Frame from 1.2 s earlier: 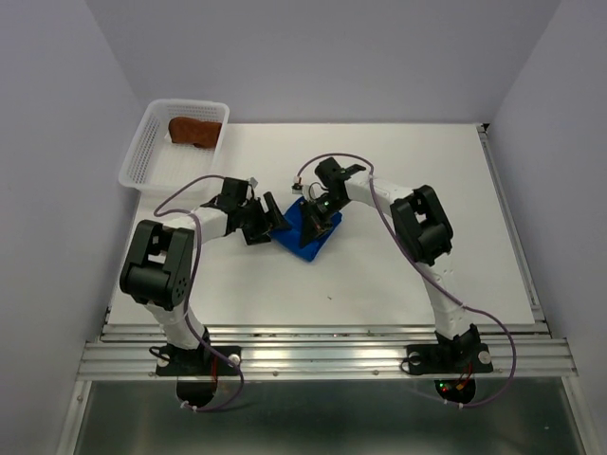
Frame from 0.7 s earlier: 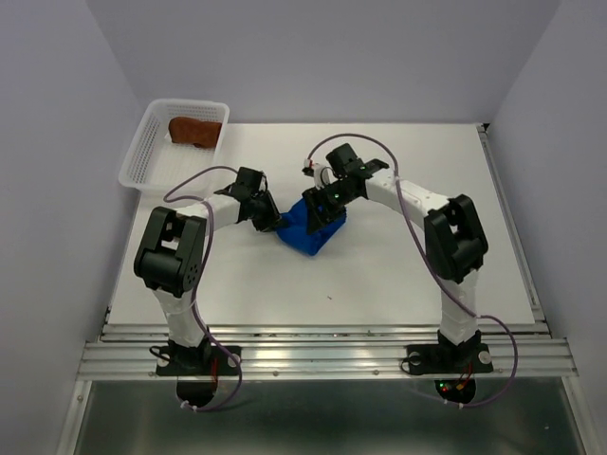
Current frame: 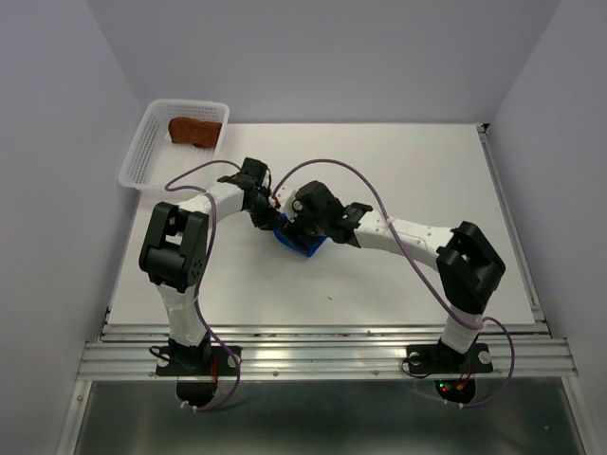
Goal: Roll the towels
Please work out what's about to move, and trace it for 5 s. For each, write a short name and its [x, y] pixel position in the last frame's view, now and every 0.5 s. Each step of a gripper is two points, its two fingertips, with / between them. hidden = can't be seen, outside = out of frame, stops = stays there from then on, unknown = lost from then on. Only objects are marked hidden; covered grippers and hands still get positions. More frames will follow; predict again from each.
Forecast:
blue towel: [307, 227] [310, 224] [312, 224] [313, 224] [315, 224] [318, 223] [319, 222] [319, 222] stops
robot's left gripper: [280, 229]/[283, 228] [283, 230]/[285, 229] [273, 233]/[293, 221] [268, 215]/[291, 202] [279, 219]/[301, 207] [287, 227]/[308, 216] [287, 225]/[309, 215] [287, 225]/[309, 216] [289, 225]/[311, 216] [286, 215]/[311, 205] [281, 205]/[305, 192]
robot's right gripper: [292, 242]/[303, 224] [301, 256]/[308, 240] [305, 247]/[306, 245] [310, 243]/[312, 242] [313, 237]/[314, 237] [319, 234]/[321, 235] [321, 228]/[331, 228] [307, 233]/[323, 222] [313, 238]/[325, 227] [317, 229]/[318, 229] [325, 226]/[326, 225]

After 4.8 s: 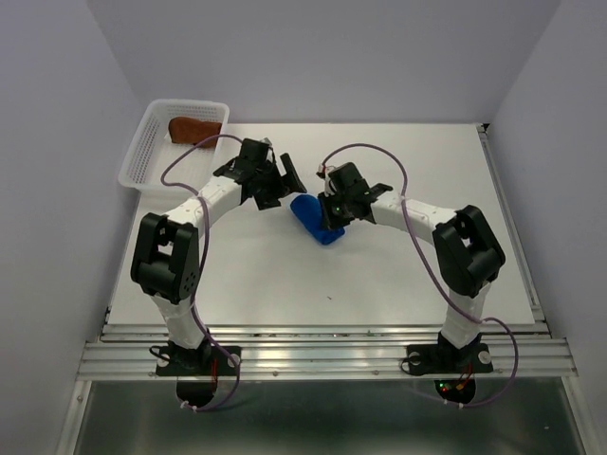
blue towel: [317, 219] [324, 218] [328, 217] [330, 216] [332, 215] [325, 198] [280, 149] [222, 124] [193, 130] [194, 143] [195, 143]
robot's left gripper: [282, 204]/[306, 191] [287, 212]/[310, 200] [303, 217]/[325, 206] [312, 227]/[332, 217] [322, 222]/[332, 217] [325, 206]/[326, 206] [282, 151]/[284, 150] [195, 111]/[197, 109] [191, 134]/[192, 132] [193, 150]/[194, 148] [194, 149]/[195, 146]
robot's right gripper: [323, 227]/[324, 227] [332, 225]/[333, 226] [337, 226]/[338, 226] [339, 225]/[339, 226] [339, 224]/[340, 225] [344, 200]/[357, 202] [359, 171]/[383, 171] [363, 171]/[388, 172] [361, 172]/[386, 173] [358, 174]/[383, 175] [357, 175]/[382, 176]

